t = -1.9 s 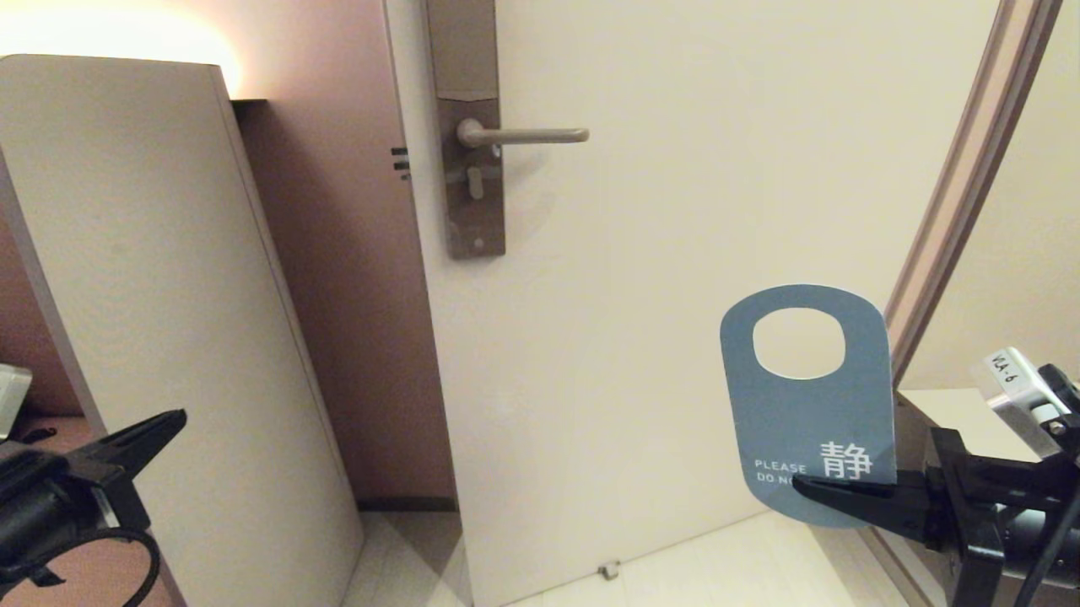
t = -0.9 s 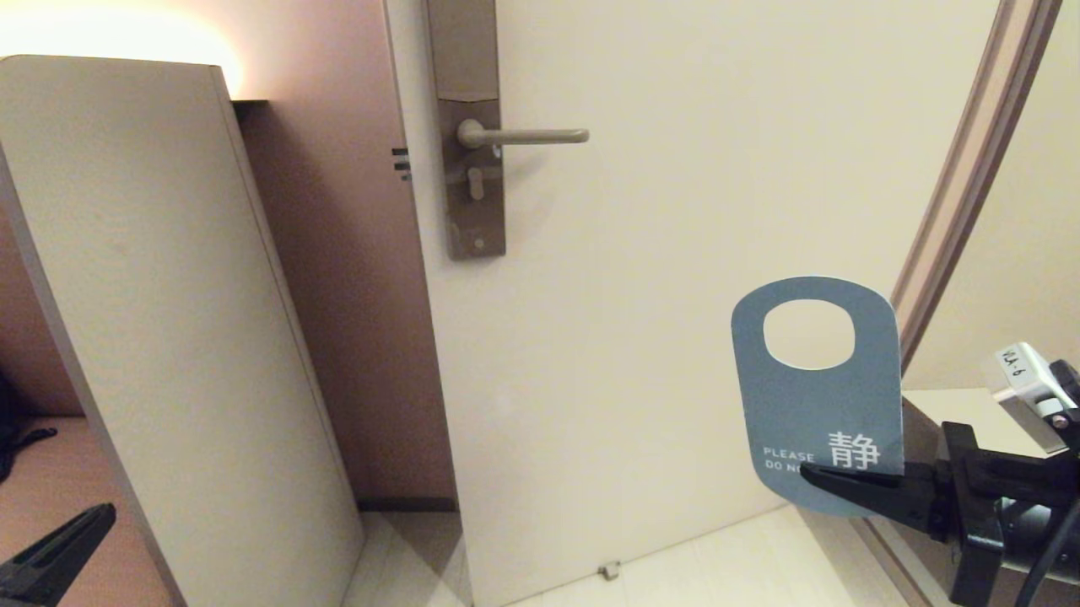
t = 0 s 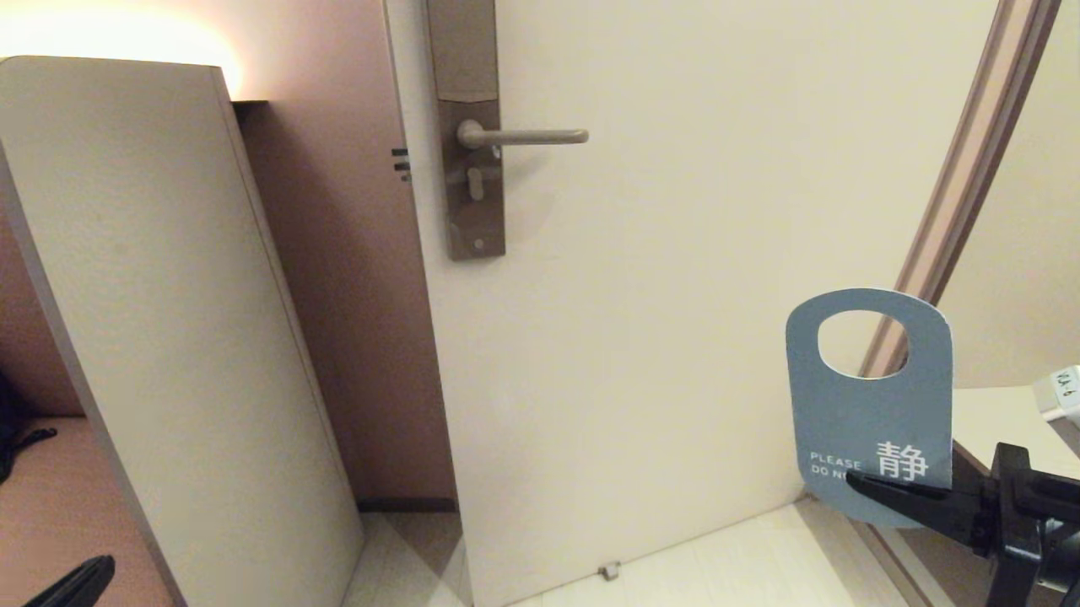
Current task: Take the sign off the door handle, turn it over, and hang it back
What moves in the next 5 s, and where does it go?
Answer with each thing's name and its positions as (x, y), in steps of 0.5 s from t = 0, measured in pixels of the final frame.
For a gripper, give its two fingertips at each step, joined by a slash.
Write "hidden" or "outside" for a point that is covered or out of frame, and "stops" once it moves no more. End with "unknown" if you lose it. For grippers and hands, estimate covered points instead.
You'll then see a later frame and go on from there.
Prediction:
double-sided door hanger sign: (869, 408) (877, 375) (873, 358) (868, 342) (859, 318) (840, 281) (781, 246) (719, 211) (664, 181) (655, 183) (631, 165)
robot's left gripper: (102, 571)/(105, 571) outside outside outside stops
robot's right gripper: (849, 471)/(849, 469) (853, 439)/(854, 437) (849, 412)/(850, 411) (844, 403)/(845, 401) (839, 399)/(840, 398) (816, 347)/(817, 345) (775, 275)/(776, 274) (714, 255)/(716, 254) (649, 241)/(651, 241) (645, 235)/(647, 235) (621, 213)/(624, 213)

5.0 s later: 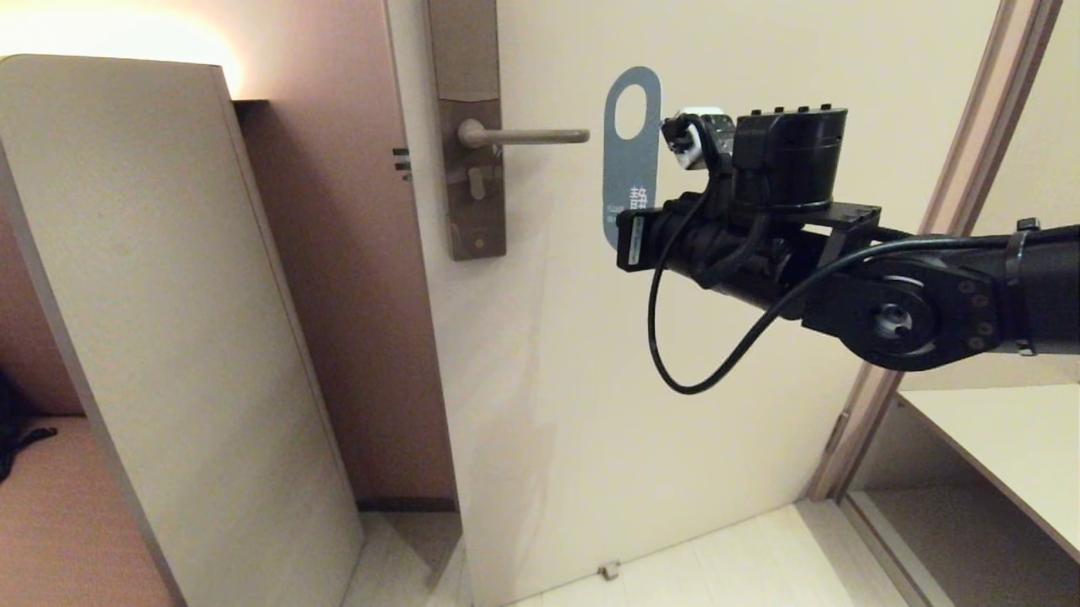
double-sided door hanger sign: (631, 165) (618, 161) (606, 157) (598, 169) (591, 179) (580, 177) (562, 180) (540, 180) (507, 184) (499, 192) (499, 196)
robot's right gripper: (621, 213)/(624, 213) (615, 211)/(617, 211) (594, 203)/(596, 202) (582, 213)/(583, 213) (576, 219)/(578, 219) (570, 219)/(572, 218) (565, 224)/(567, 224) (537, 225)/(540, 225) (497, 230)/(499, 230) (493, 241)/(495, 240) (478, 247)/(510, 241)

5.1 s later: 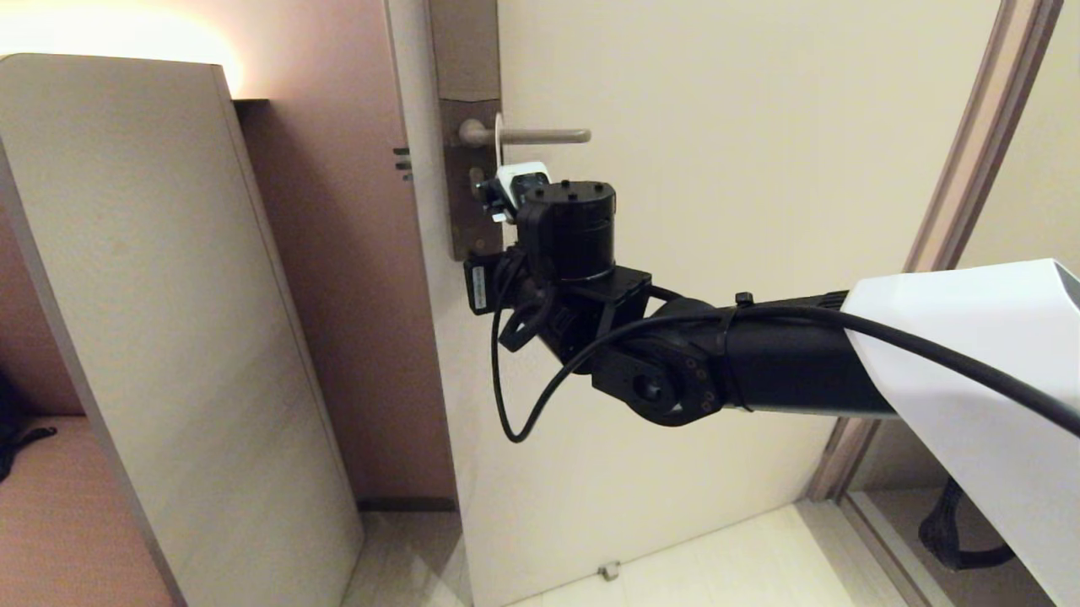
robot's right gripper: (473, 248)/(517, 240) (481, 269)/(552, 253) (505, 255)/(588, 237) (507, 252)/(593, 234) (530, 254)/(573, 245) (556, 252)/(558, 251) (544, 215)/(545, 215) (512, 192)/(513, 192) (469, 201)/(471, 201) (460, 209)/(461, 209) (463, 234)/(465, 234)

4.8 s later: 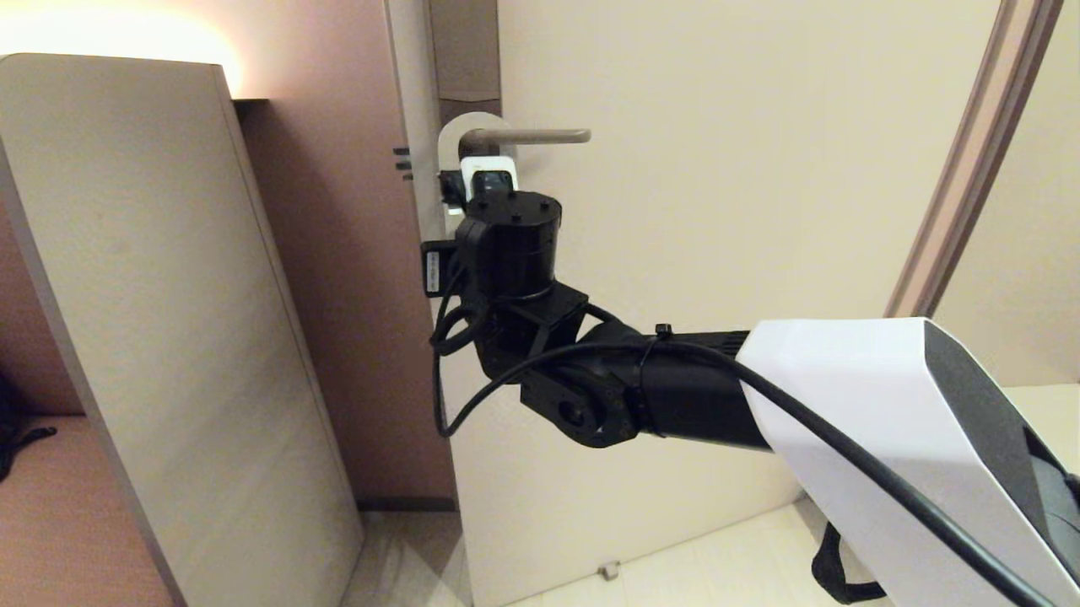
robot's right gripper: (465, 222)/(466, 222) (464, 244)/(465, 243) (465, 248)/(466, 248) (499, 265)/(501, 265) (628, 256)/(630, 255) (844, 227)/(846, 226) (1028, 275)/(1031, 275) outside outside outside outside

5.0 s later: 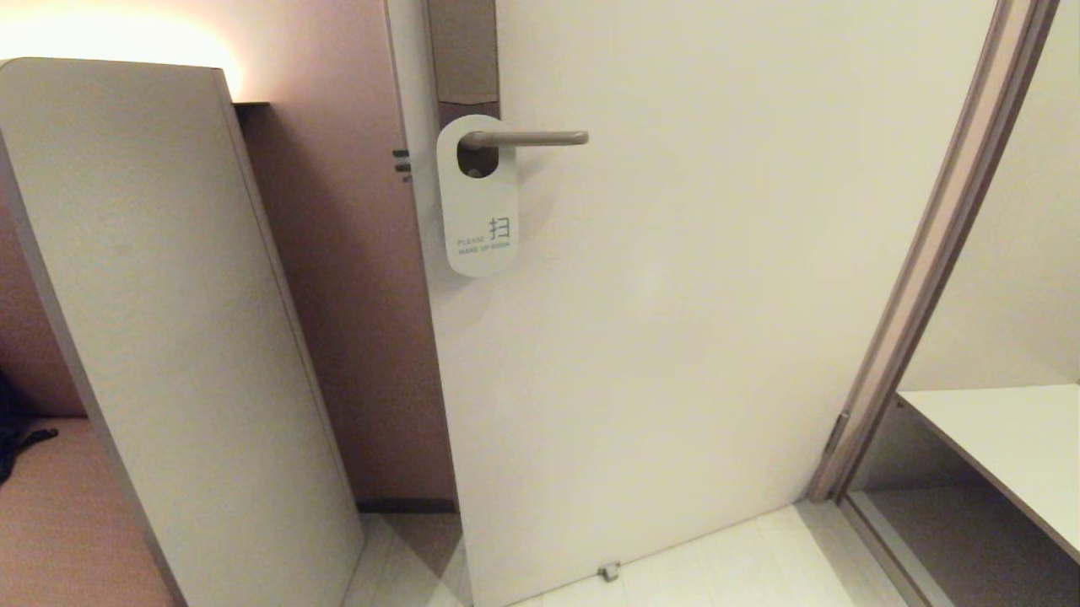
robot's left gripper: outside outside outside outside outside outside outside outside outside outside (157, 302)/(159, 302)

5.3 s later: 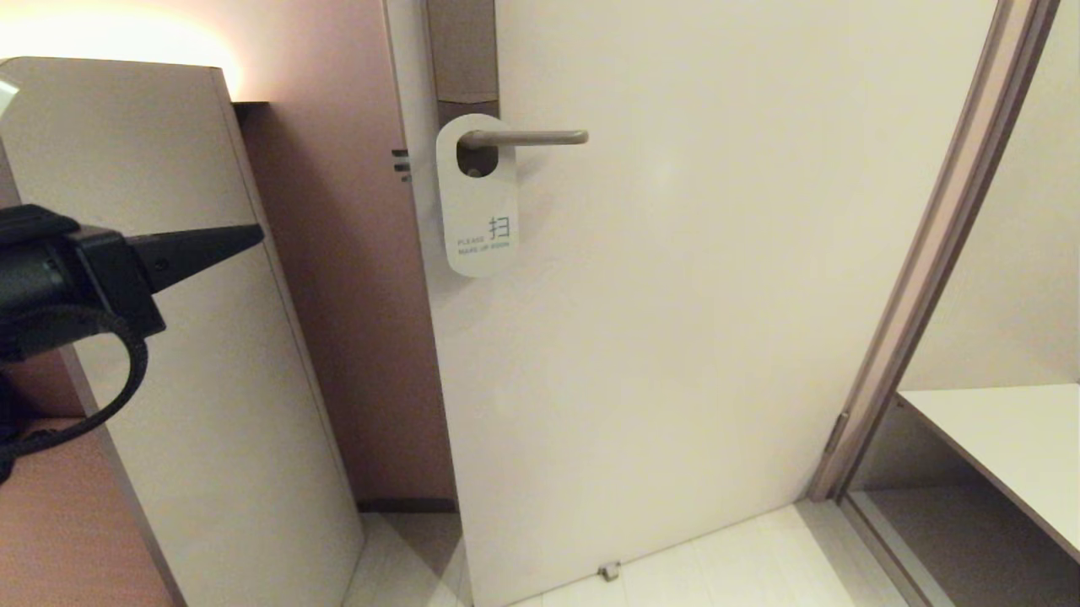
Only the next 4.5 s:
robot's left gripper: (255, 241)/(257, 242) (338, 204)/(339, 204) (373, 208)/(374, 208) (389, 221)/(389, 221) (377, 220)/(397, 224) (389, 204)/(421, 214) (421, 212)/(458, 224) (450, 216)/(489, 230) (470, 208)/(509, 224) (480, 209)/(520, 225)

